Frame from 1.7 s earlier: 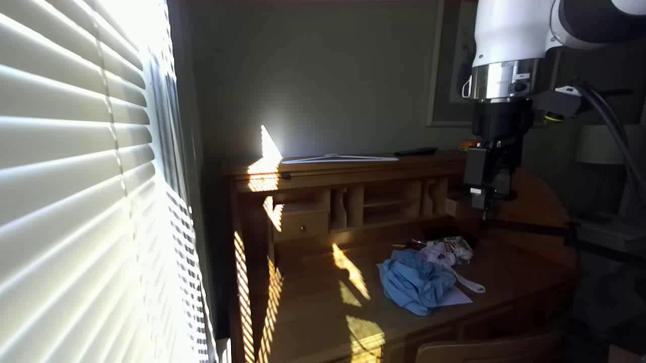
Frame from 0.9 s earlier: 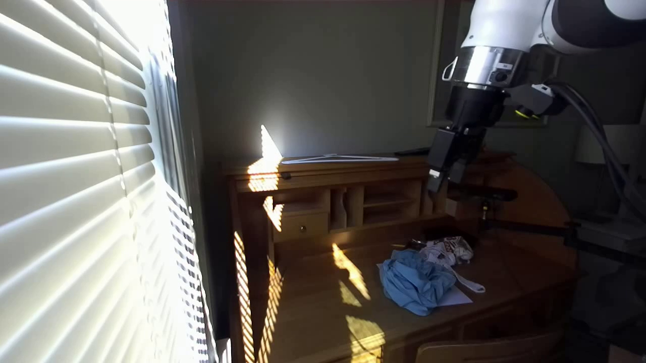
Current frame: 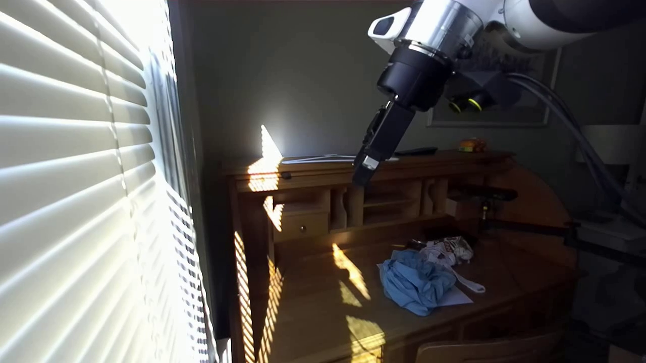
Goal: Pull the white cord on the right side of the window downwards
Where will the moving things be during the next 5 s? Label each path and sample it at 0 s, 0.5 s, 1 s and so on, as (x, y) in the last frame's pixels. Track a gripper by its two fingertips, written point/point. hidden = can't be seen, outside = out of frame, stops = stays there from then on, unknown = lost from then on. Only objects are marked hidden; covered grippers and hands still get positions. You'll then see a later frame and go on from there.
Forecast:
white pull cord: (182, 181) (182, 181) (182, 181) (182, 181) (182, 181) (182, 181) (181, 181) (179, 181) (176, 181) (181, 181) (197, 181)
gripper: (357, 168)/(356, 181) (361, 180)/(363, 197) (326, 188)/(324, 207) (264, 194)/(266, 218) (232, 203)/(230, 233) (210, 203)/(201, 232) (185, 220)/(176, 238) (178, 226)/(177, 228) (173, 222)/(172, 223) (177, 225)/(177, 225) (190, 272)/(189, 273)

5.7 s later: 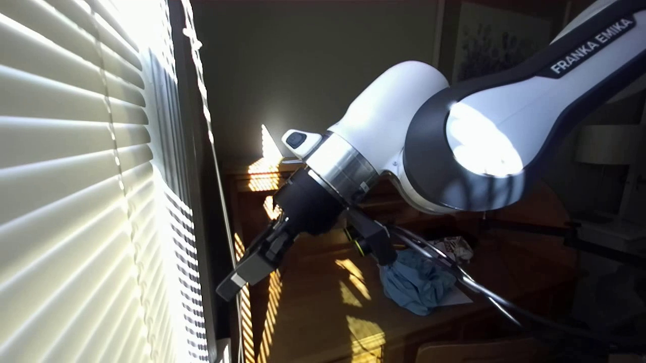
white pull cord: (219, 181) (225, 181) (251, 181) (274, 181) (275, 182) (214, 185) (180, 184) (187, 184) (185, 184) (192, 184) (195, 184)
gripper: (224, 293)/(224, 294) (243, 353)/(242, 354) outside outside outside outside outside (286, 301)/(283, 337) (265, 227)/(256, 253) (248, 158)/(236, 175) (228, 111)/(210, 120)

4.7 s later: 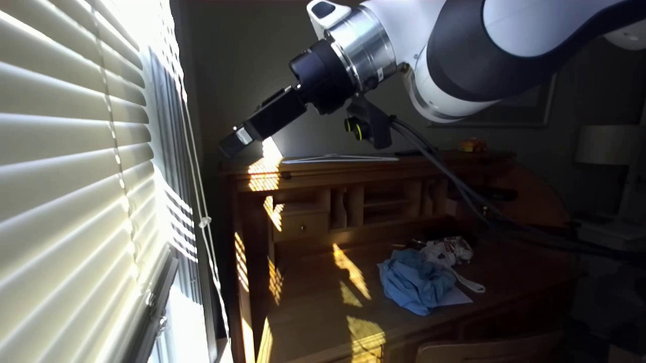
white window blinds: (79, 179) (79, 179) (79, 179) (79, 179) (79, 179) (79, 179) (79, 179) (79, 179) (79, 179) (77, 174) (74, 157)
gripper: (237, 135)/(224, 149) (220, 92)/(200, 95) (202, 72)/(175, 67) (185, 51)/(154, 41) (176, 42)/(142, 28) (162, 42)/(144, 36) (150, 38)/(149, 38) (152, 61)/(151, 61) (159, 76)/(158, 75) (159, 113)/(158, 113) (186, 162)/(186, 162)

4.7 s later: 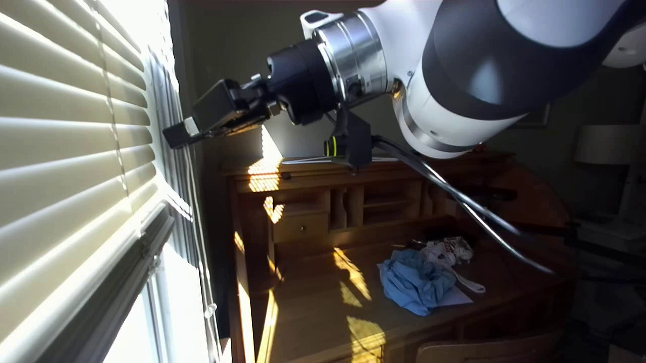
white pull cord: (192, 184) (210, 184) (215, 184) (219, 184) (222, 184) (226, 184) (240, 184) (253, 184) (269, 184) (237, 196) (179, 185)
white window blinds: (76, 169) (73, 146) (74, 116) (74, 85) (76, 62) (80, 47) (86, 37) (92, 30) (98, 26) stops
gripper: (169, 139)/(169, 139) (195, 181)/(194, 181) (206, 217)/(205, 218) (215, 247)/(214, 248) (224, 274)/(224, 274) (228, 298)/(228, 299) (247, 302)/(247, 302) (263, 302)/(262, 302) (278, 302)/(277, 302) (302, 349)/(300, 353) outside

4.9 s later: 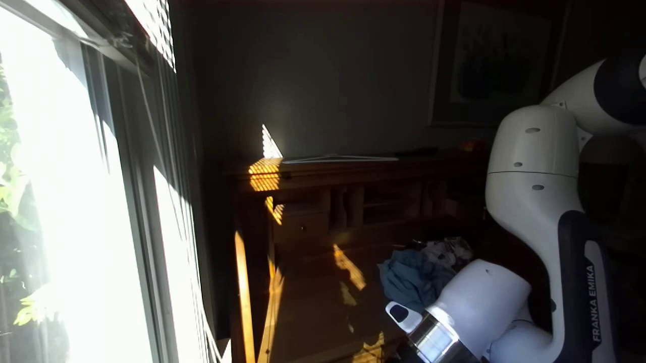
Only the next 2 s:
white pull cord: (178, 186) (188, 184) (188, 184) (189, 184) (195, 184)
gripper: outside outside outside (326, 266)/(322, 296) (314, 219)/(311, 245)

